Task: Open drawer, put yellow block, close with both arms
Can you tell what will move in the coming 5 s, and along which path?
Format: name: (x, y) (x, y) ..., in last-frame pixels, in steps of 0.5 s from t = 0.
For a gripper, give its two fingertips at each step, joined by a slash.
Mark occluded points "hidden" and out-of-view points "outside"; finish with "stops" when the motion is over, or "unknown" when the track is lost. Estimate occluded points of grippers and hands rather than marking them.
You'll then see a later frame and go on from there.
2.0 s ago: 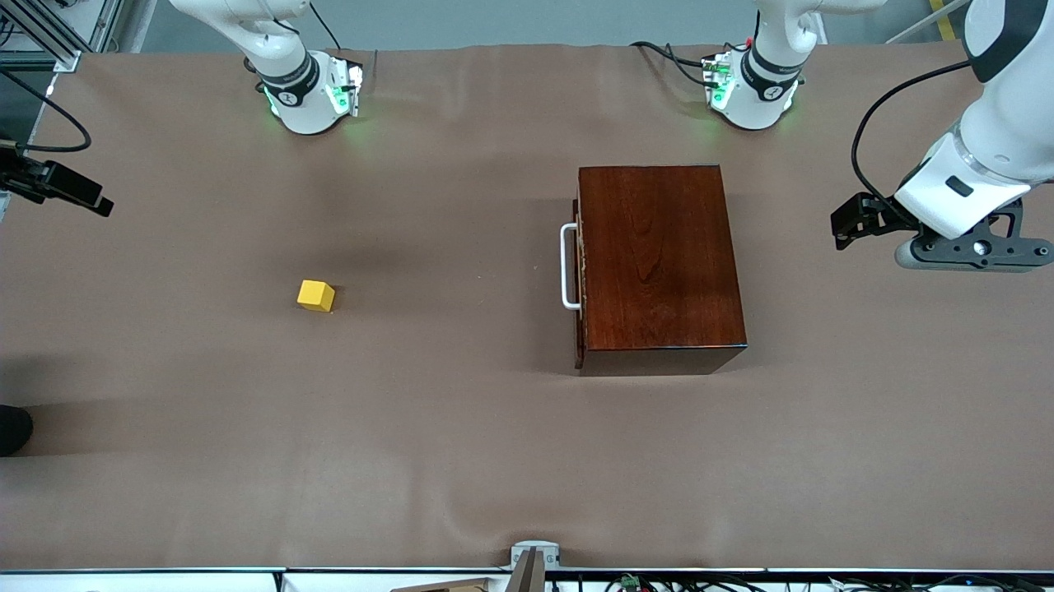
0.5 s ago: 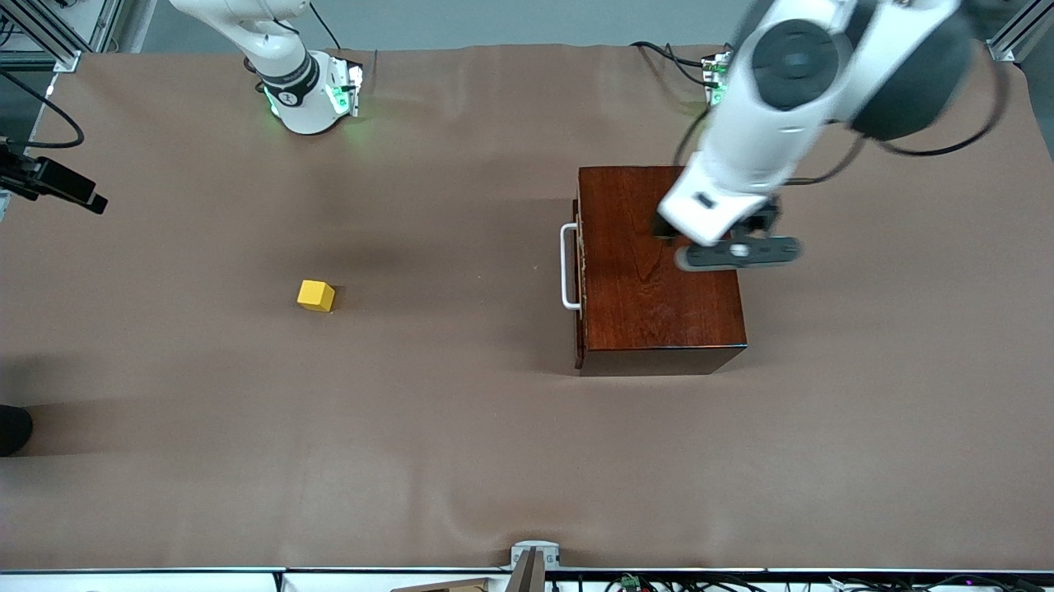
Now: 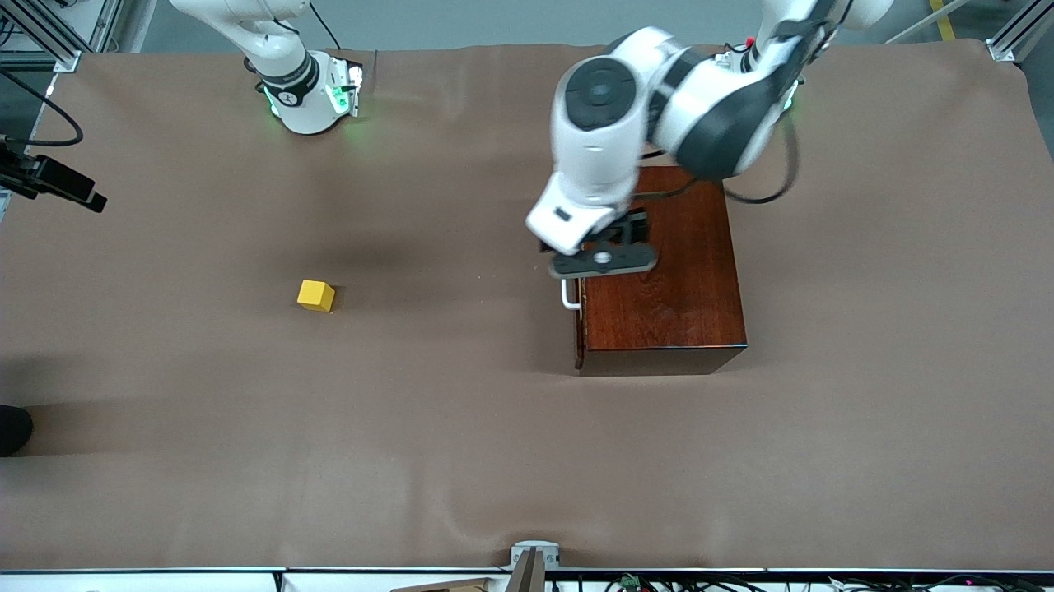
wooden drawer with white handle: (636, 271) (636, 271) (636, 271) (636, 271) (636, 271) (608, 271) (588, 271) (585, 271) (570, 271) (555, 271) (550, 271)
robot's left gripper: (564, 255)/(621, 250) (506, 263)/(556, 257) (508, 268)/(555, 262) (523, 264)/(568, 258) (519, 269)/(563, 262) (486, 268)/(531, 261) (466, 268)/(511, 264) (465, 269)/(511, 266) (460, 268)/(505, 266) (412, 253)/(459, 257) (404, 264)/(456, 267)
robot's right gripper: (39, 193)/(101, 205) (38, 192)/(100, 204) (38, 193)/(101, 204) (39, 193)/(102, 204) (40, 193)/(103, 204) (41, 193)/(104, 204) (47, 195)/(110, 204) (48, 196)/(111, 204) (48, 196)/(111, 204) (48, 196)/(111, 204) (73, 197)/(137, 202)

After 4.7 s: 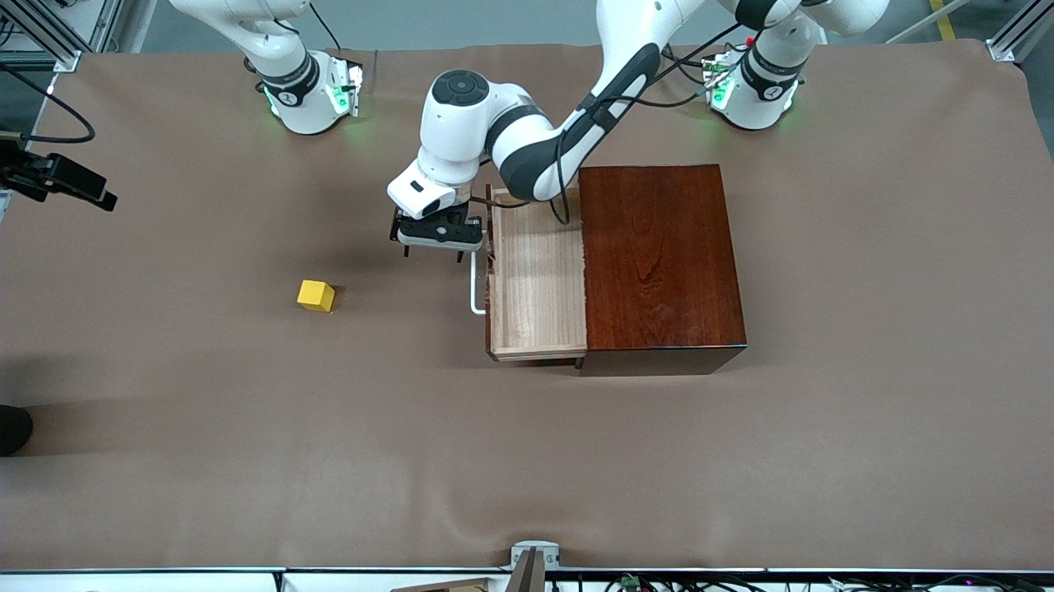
yellow block: (316, 296) (316, 296) (316, 296) (316, 296) (316, 296) (315, 296) (288, 276) (281, 235) (385, 239) (508, 284) (543, 301)
robot's left gripper: (408, 253)/(456, 258) (421, 281)/(477, 280) (532, 333)/(586, 315) (642, 339)/(699, 319) (779, 329)/(839, 308) (852, 273)/(918, 266) (869, 219)/(939, 223) (885, 215)/(957, 221) (891, 214)/(966, 220) stops
robot's right gripper: (48, 196)/(111, 204) (114, 195)/(177, 197) (203, 198)/(259, 198) (251, 241)/(298, 244) (278, 280)/(319, 285) (301, 287)/(332, 293) (291, 278)/(316, 282) (223, 214)/(255, 219) (407, 216)/(439, 224) (501, 273)/(531, 279) (532, 292)/(560, 297)

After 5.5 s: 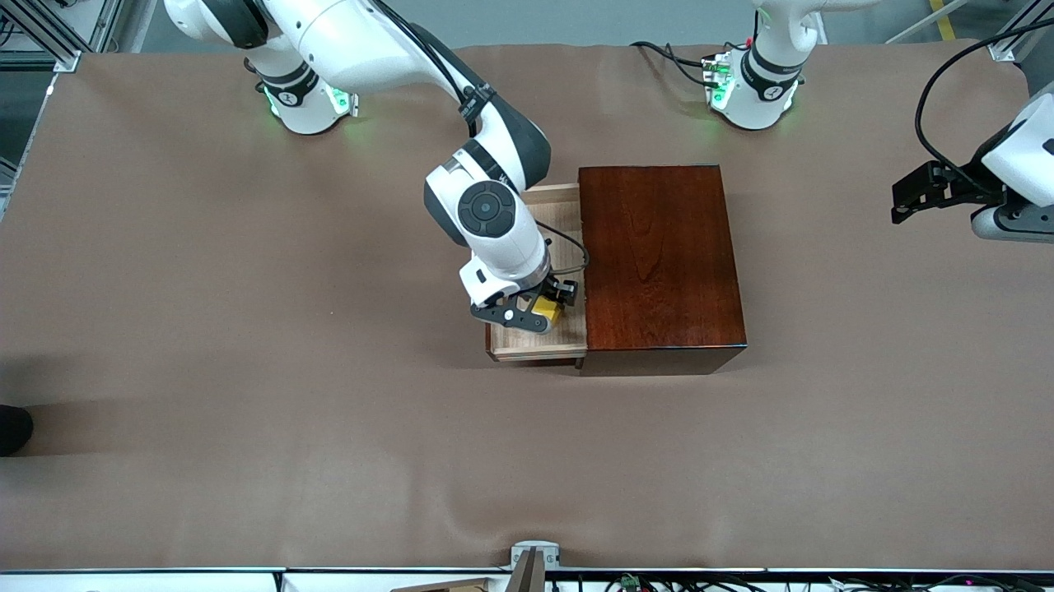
robot's left gripper: (897, 218)/(970, 223) (896, 219)/(970, 224) (895, 219)/(969, 224) (892, 218)/(966, 224) (892, 218)/(965, 224) (890, 221)/(963, 226) (889, 222)/(961, 228) (886, 223)/(959, 229) (835, 227)/(901, 219) (759, 235)/(819, 217) (658, 235)/(712, 209)
robot's right gripper: (531, 296)/(562, 302) (514, 290)/(562, 301) (416, 251)/(470, 268) (197, 234)/(256, 246) (80, 234)/(138, 244) (65, 234)/(128, 240) stops

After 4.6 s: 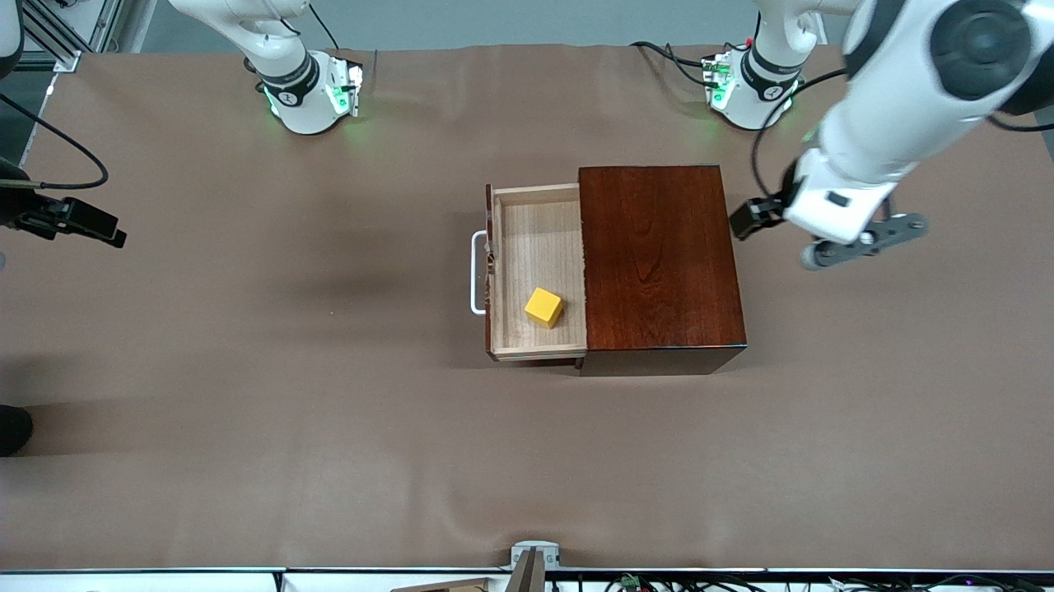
yellow block: (543, 307) (543, 307) (543, 307) (543, 307) (543, 307) (543, 307) (543, 307) (547, 307) (555, 307) (566, 307) (580, 306)
wooden drawer with white handle: (550, 271) (550, 271) (550, 271) (550, 271) (550, 271) (550, 271) (550, 271) (553, 271) (562, 271) (575, 271) (593, 271)
robot's left gripper: (740, 235)/(799, 215) (632, 240)/(684, 211) (535, 265)/(571, 227) (491, 270)/(507, 226) (481, 279)/(482, 234) (472, 294)/(471, 252) (474, 293)/(474, 252) (480, 286)/(480, 244) (491, 288)/(490, 245) (510, 287)/(508, 243) (520, 287)/(518, 243)

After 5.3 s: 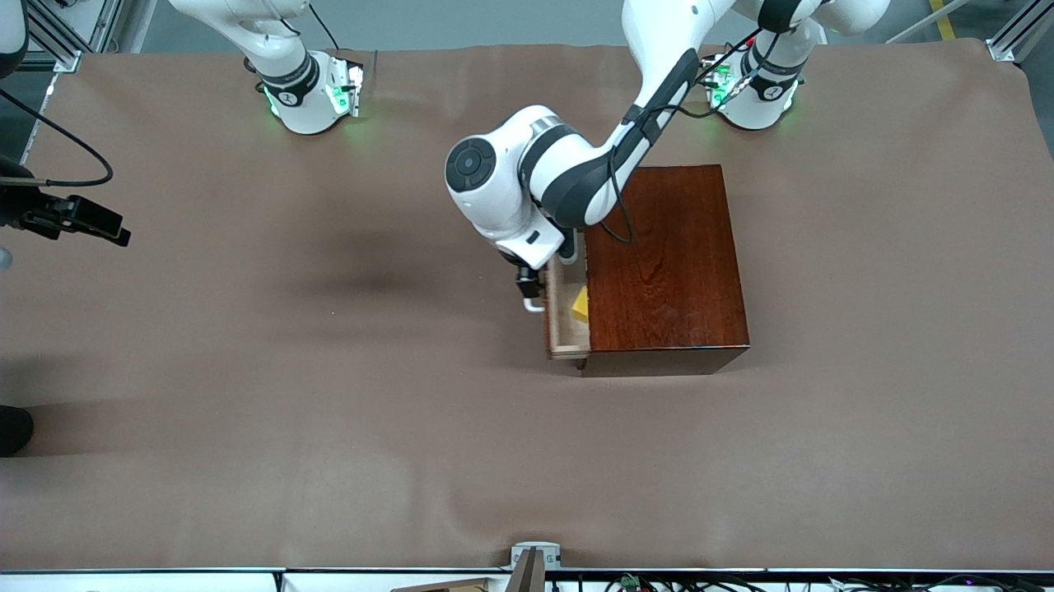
wooden drawer with white handle: (604, 271) (636, 271) stops
robot's left gripper: (540, 288)/(538, 244) (584, 296)/(579, 252) (583, 294)/(577, 247) (687, 340)/(681, 285) (790, 372)/(790, 313) (837, 342)/(850, 283) (885, 304)/(917, 254) (894, 260)/(948, 227) (887, 211)/(953, 197) (874, 199)/(944, 197) (874, 189)/(946, 195)

